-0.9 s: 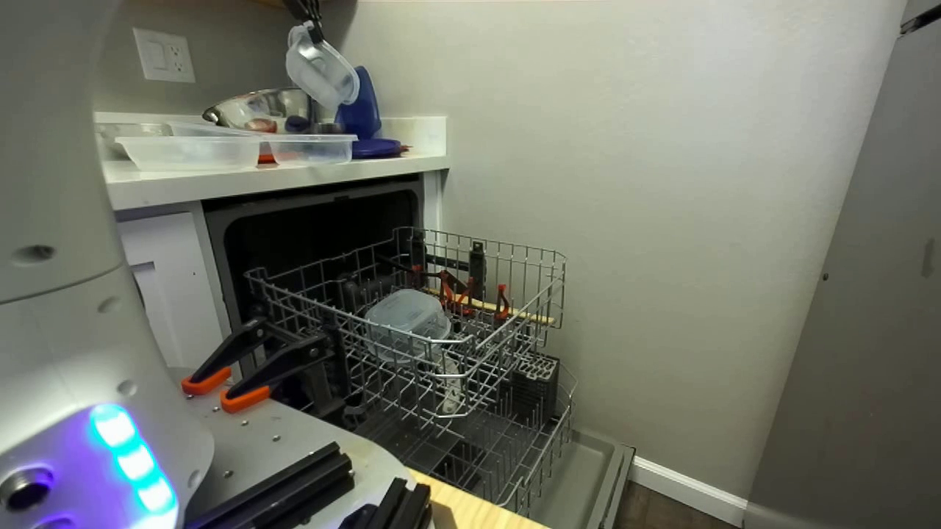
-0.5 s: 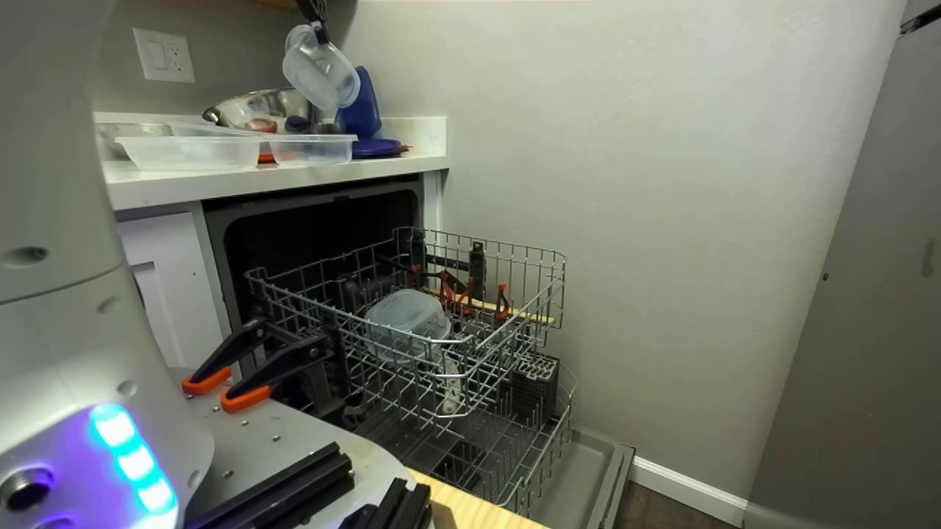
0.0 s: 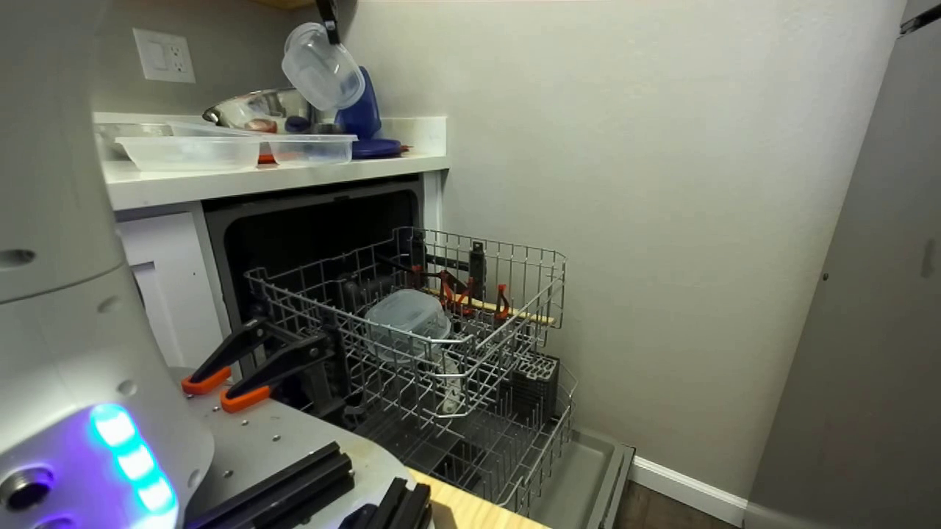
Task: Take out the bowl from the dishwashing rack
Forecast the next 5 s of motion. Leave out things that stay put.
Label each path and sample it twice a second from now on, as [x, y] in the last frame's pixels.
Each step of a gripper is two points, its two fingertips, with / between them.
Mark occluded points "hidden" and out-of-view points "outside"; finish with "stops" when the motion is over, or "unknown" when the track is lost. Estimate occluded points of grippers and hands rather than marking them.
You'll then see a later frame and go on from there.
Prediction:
clear plastic bowl: [322, 66] [312, 68] [316, 70] [345, 78] [370, 99] [367, 111] [362, 117] [354, 127] [348, 134] stops
gripper: [338, 44]/[337, 43] [333, 48]/[333, 47] [331, 52]/[331, 52] [358, 56]/[358, 56] [382, 82]/[382, 83] [372, 94]/[372, 95] [367, 97]/[367, 101] [362, 78]/[362, 85] [352, 39]/[347, 42] [351, 28]/[343, 27] [351, 30]/[342, 29]

